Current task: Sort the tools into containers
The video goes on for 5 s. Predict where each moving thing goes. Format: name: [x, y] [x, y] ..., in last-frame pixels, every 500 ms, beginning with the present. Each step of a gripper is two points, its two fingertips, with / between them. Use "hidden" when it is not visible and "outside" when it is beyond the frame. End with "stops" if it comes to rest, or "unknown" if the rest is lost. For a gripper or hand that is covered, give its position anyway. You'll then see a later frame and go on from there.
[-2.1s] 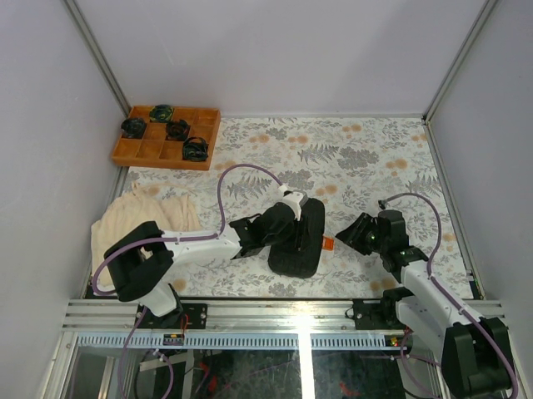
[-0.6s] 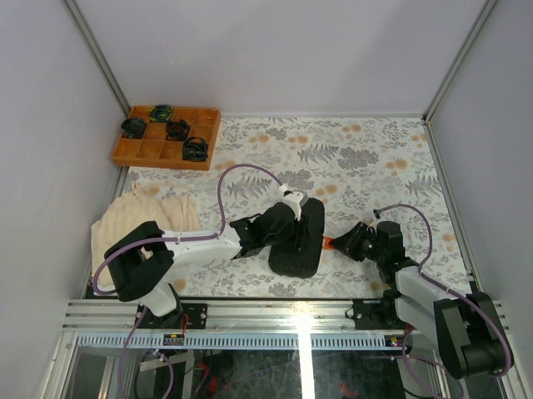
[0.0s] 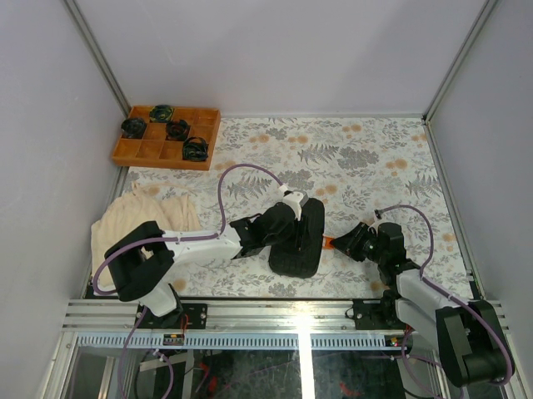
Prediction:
robot's right gripper: [330, 241]/[332, 243] [330, 241]/[333, 243] [331, 240]/[333, 242] [331, 240]/[333, 241] [328, 239]/[330, 241] [328, 241]/[330, 243] [332, 242]/[333, 242] [333, 239]/[335, 240] [330, 234]/[333, 235] [326, 230]/[329, 231] [326, 227]/[329, 229]

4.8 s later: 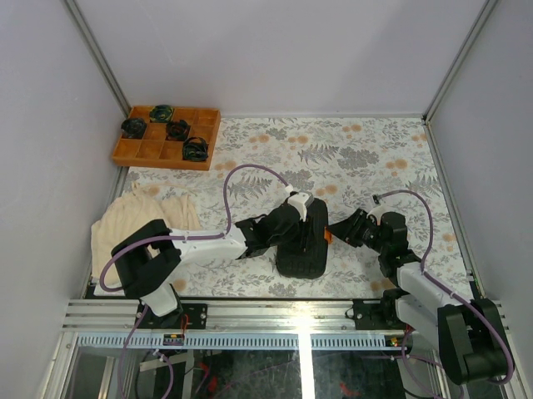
robot's left gripper: [309, 240]/[317, 242] [309, 240]/[317, 242] [309, 240]/[317, 242] [311, 240]/[318, 242] [312, 240]/[319, 242] [313, 240]/[320, 243] [313, 240]/[320, 242] [314, 240]/[321, 243] [291, 235]/[307, 241] [235, 202]/[266, 205] [202, 223]/[231, 221]
robot's right gripper: [326, 227]/[329, 229] [327, 228]/[329, 230] [326, 231]/[329, 233] [330, 231]/[333, 233] [341, 238]/[345, 240] [337, 238]/[339, 238] [334, 239]/[335, 239] [331, 240]/[333, 241] [350, 210]/[364, 214] [364, 195]/[392, 197] [368, 211]/[394, 217]

